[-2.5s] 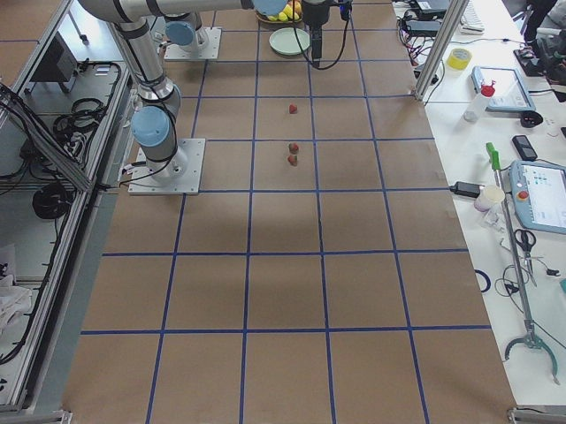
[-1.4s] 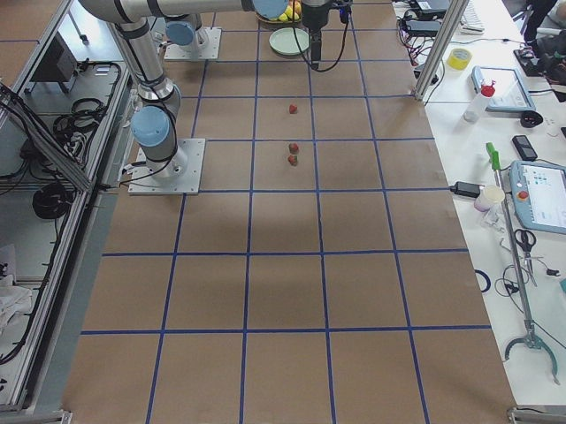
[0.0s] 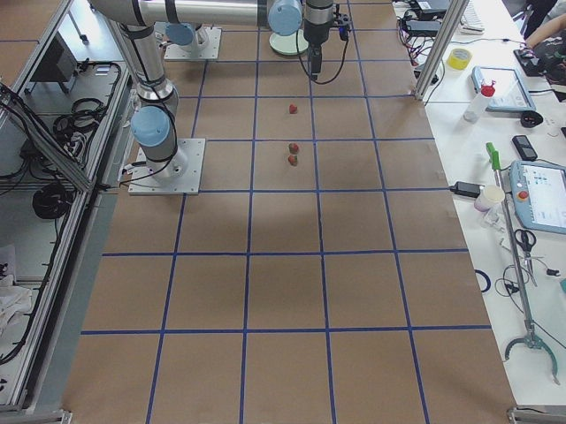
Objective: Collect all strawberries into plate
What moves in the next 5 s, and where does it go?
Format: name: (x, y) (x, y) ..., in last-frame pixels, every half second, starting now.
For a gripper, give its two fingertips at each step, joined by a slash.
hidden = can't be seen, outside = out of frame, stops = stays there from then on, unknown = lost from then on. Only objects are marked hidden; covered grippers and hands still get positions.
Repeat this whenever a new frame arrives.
red strawberry: (293, 109) (293, 109) (293, 109) (293, 103) (294, 96) (294, 90) (289, 85) (285, 80) (283, 79) (283, 81) hidden
robot's left gripper: outside outside outside outside outside outside outside outside outside outside (294, 14)/(299, 24)
robot's right gripper: (313, 62)/(315, 79) (299, 82)/(300, 97) (292, 97)/(292, 112) (289, 101)/(290, 113) (291, 105)/(291, 110) (293, 87)/(293, 92) (284, 73)/(283, 78) (282, 72)/(281, 80) (292, 65)/(289, 82) (300, 86)/(299, 101) (296, 116)/(297, 131)

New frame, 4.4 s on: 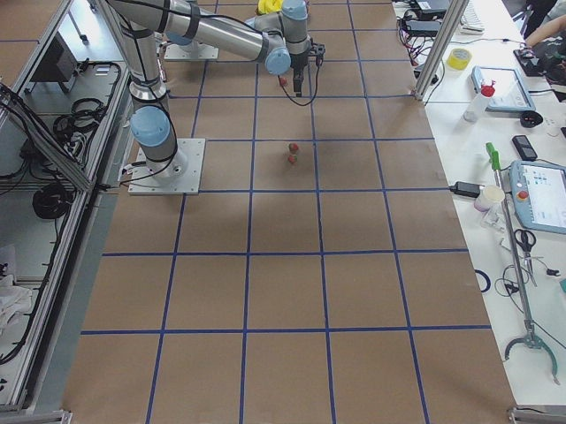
red strawberry: (294, 148) (294, 148) (294, 148) (294, 148) (294, 148) (293, 146) (294, 140) (296, 132) (296, 114) (293, 89) (289, 83)
robot's left gripper: outside (296, 4)/(299, 15) (287, 43)/(295, 53) (283, 62)/(294, 72) (280, 70)/(291, 80) (278, 74)/(289, 84) (278, 80)/(286, 87) (282, 80)/(285, 83) (299, 46)/(301, 49) (300, 23)/(301, 25) (297, 25)/(297, 28)
robot's right gripper: (301, 78)/(299, 93) (297, 109)/(297, 123) (293, 128)/(295, 143) (294, 134)/(296, 148) (292, 141)/(293, 152) (291, 144)/(291, 150) (294, 139)/(294, 145) (296, 123)/(297, 129) (294, 101)/(294, 106) (291, 85)/(291, 90) (288, 78)/(287, 84)

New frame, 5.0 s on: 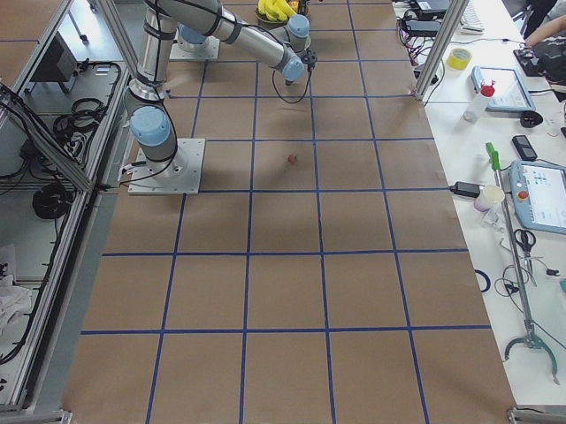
red strawberry: (293, 160) (293, 160) (293, 160) (293, 160) (293, 160) (293, 160) (293, 160) (295, 147) (298, 130) (302, 112) (298, 99)
robot's left gripper: (296, 26)/(297, 29) (294, 29)/(294, 31) (295, 25)/(297, 33) (294, 39)/(297, 49) (292, 55)/(292, 66) (289, 71)/(290, 81) (287, 80)/(290, 88) (290, 82)/(292, 86) (304, 64)/(305, 68) (310, 42)/(310, 46) (299, 39)/(299, 42)
robot's right gripper: (288, 78)/(287, 84) (292, 69)/(289, 85) (301, 79)/(300, 95) (305, 105)/(306, 120) (300, 133)/(304, 149) (295, 145)/(299, 162) (291, 151)/(295, 166) (293, 157)/(295, 163) (298, 149)/(300, 155) (302, 113)/(302, 119) (301, 79)/(300, 84)

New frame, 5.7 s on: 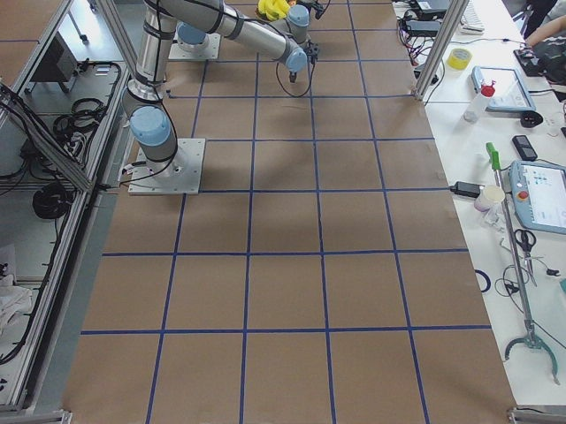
red strawberry: (293, 79) (290, 81) (288, 84) (288, 84) (288, 84) (288, 84) (288, 84) (288, 83) (292, 77) (299, 63) (298, 55)
robot's left gripper: (293, 35)/(292, 42) (299, 26)/(298, 34) (300, 26)/(299, 35) (295, 46)/(290, 56) (287, 68)/(279, 78) (288, 78)/(280, 89) (292, 79)/(284, 89) (290, 83)/(286, 88) (293, 80)/(290, 84) (312, 52)/(310, 57) (314, 28)/(313, 31)
robot's right gripper: (291, 77)/(290, 83) (289, 74)/(288, 86) (300, 67)/(300, 81) (309, 65)/(307, 81) (310, 61)/(307, 77) (317, 51)/(315, 68) (316, 45)/(314, 62) (311, 44)/(310, 60) stops

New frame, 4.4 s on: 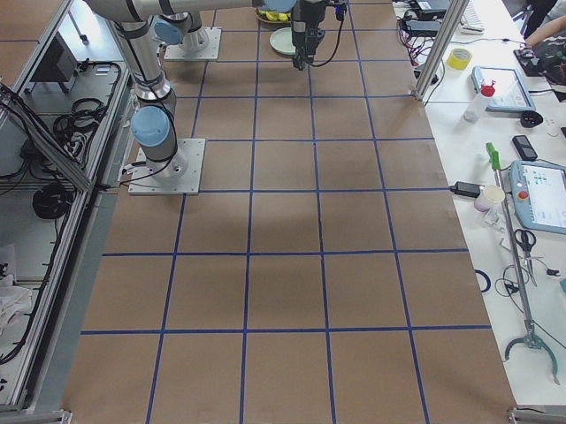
red strawberry: (300, 65) (299, 57) (297, 49) (295, 44) (290, 46) (286, 47) stops
robot's left gripper: (305, 63)/(303, 67) (316, 30)/(316, 34) (302, 32)/(302, 36) (296, 39)/(296, 42) (294, 37)/(294, 44) (293, 22)/(293, 32) outside outside outside stops

